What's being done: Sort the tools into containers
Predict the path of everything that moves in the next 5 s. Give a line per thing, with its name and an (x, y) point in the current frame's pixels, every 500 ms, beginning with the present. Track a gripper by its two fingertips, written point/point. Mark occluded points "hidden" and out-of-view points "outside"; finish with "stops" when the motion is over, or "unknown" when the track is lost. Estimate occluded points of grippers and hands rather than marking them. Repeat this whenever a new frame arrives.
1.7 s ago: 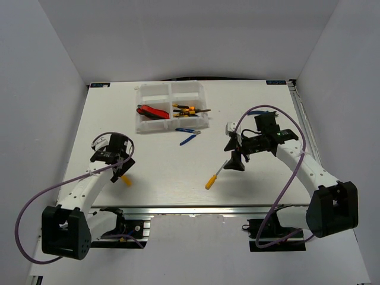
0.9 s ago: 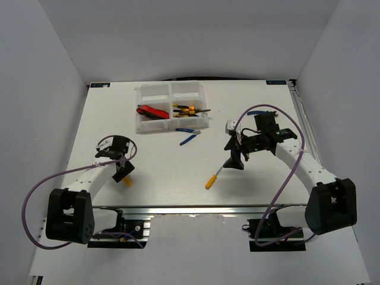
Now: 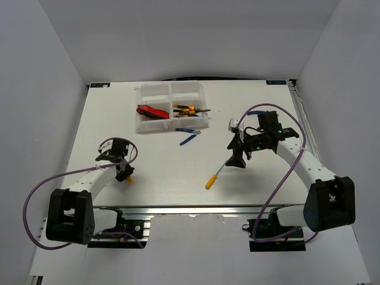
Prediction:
short yellow screwdriver: (125, 175) (142, 125) (155, 84) (157, 88) (159, 91) hidden hidden (154, 100) stops
robot's left gripper: (126, 177)/(128, 175) (144, 123)/(146, 122) (157, 85)/(158, 83) (158, 90)/(159, 88) (159, 93)/(162, 87) (156, 91)/(159, 87) (130, 114)/(140, 107) (137, 149)/(146, 143) (142, 150)/(150, 144) (147, 151)/(154, 145) (151, 149)/(156, 144)
robot's right gripper: (225, 164)/(227, 148) (227, 162)/(230, 147) (228, 159)/(232, 144) (230, 161)/(234, 146) (230, 161)/(234, 146) (229, 162)/(233, 150) (222, 181)/(219, 164) (227, 181)/(217, 167) (223, 177)/(216, 168) (220, 174)/(218, 171) (221, 174)/(221, 174)

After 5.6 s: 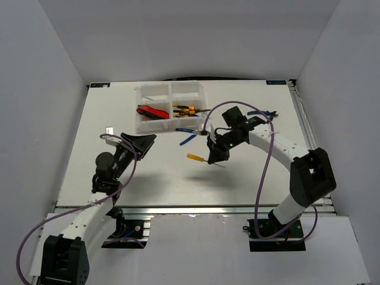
long yellow screwdriver: (204, 160) (196, 150) (189, 140) (186, 138) (183, 135) (160, 104) (146, 84) (149, 82) (152, 86) (153, 90) (153, 94)
robot's left gripper: (154, 141)/(156, 135) (174, 142)/(177, 138) (182, 134)/(185, 131) (183, 132)/(185, 130) (181, 132)/(183, 130) (154, 99)/(156, 96) (138, 81)/(139, 78) (143, 78)/(144, 75) (145, 87)/(146, 84) (147, 91)/(147, 88) (148, 93)/(149, 87)
robot's right gripper: (208, 162)/(208, 162) (194, 141)/(194, 141) (189, 139)/(189, 139) (189, 142)/(189, 142) (189, 144)/(193, 139) (220, 136)/(228, 125) (232, 137)/(232, 137) stops

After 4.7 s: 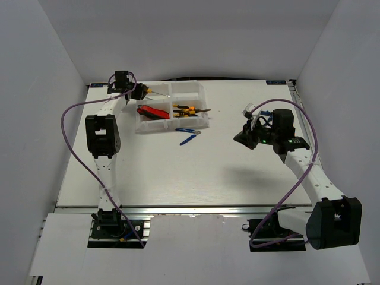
long yellow screwdriver: (153, 92) (153, 96) (153, 99) stops
large blue pliers: (263, 118) (263, 118) (263, 118) (263, 118) (263, 118) (263, 118) (263, 118) (263, 118) (263, 119) (264, 121) (251, 109)
robot's left gripper: (147, 92)/(148, 88) (148, 91)/(149, 86) (141, 82)/(142, 81) (123, 128)/(134, 120) (118, 145)/(130, 136) (119, 145)/(130, 136) (119, 146)/(131, 137) (120, 147)/(131, 138) (121, 149)/(132, 140) stops
robot's right gripper: (234, 138)/(234, 137) (234, 137)/(234, 137) (232, 135)/(236, 132) (261, 119)/(267, 120) (269, 125)/(274, 126) (263, 117)/(273, 118) (261, 117)/(264, 108) (265, 132)/(262, 122) (263, 133)/(259, 125) (263, 131)/(262, 127) (255, 135)/(255, 133)

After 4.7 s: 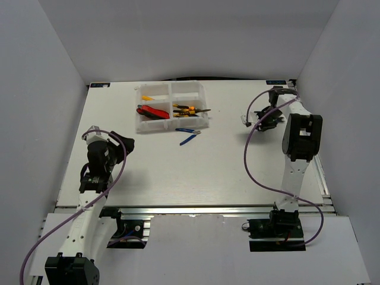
large blue pliers: (266, 121) (237, 98) (210, 75) (195, 80) (188, 85) (187, 87) stops
robot's left gripper: (122, 149)/(132, 140) (124, 148)/(134, 139) (124, 147)/(135, 139) (125, 152)/(135, 143) (125, 156)/(135, 146) (131, 152)/(136, 147) (165, 147)/(173, 145) (179, 137)/(189, 140) (182, 139)/(190, 143) (185, 141)/(189, 143) (189, 146)/(190, 147)
robot's right gripper: (263, 132)/(262, 130) (234, 127)/(234, 126) (197, 79)/(198, 77) (178, 75)/(179, 73) (182, 84)/(183, 82) (180, 94)/(188, 83) (208, 100)/(210, 89) (227, 153)/(229, 140) (230, 153)/(232, 141) stops

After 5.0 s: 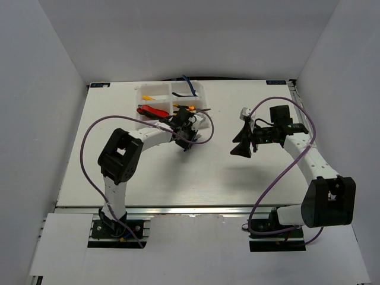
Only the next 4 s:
small blue cutters: (190, 140) (196, 114) (187, 97) (178, 86) (180, 90) stops
robot's left gripper: (189, 147)/(190, 147) (194, 121)/(195, 121) (184, 100)/(185, 101) (179, 89)/(180, 90) (181, 96)/(182, 96) (181, 96)/(183, 96) (180, 95)/(184, 96) (164, 84)/(183, 86) (143, 119)/(162, 117)
robot's right gripper: (230, 152)/(233, 141) (231, 152)/(233, 141) (231, 150)/(234, 139) (231, 154)/(233, 143) (231, 155)/(234, 144) (231, 156)/(234, 145) (231, 156)/(234, 145) (233, 152)/(239, 139) (244, 127)/(258, 117)

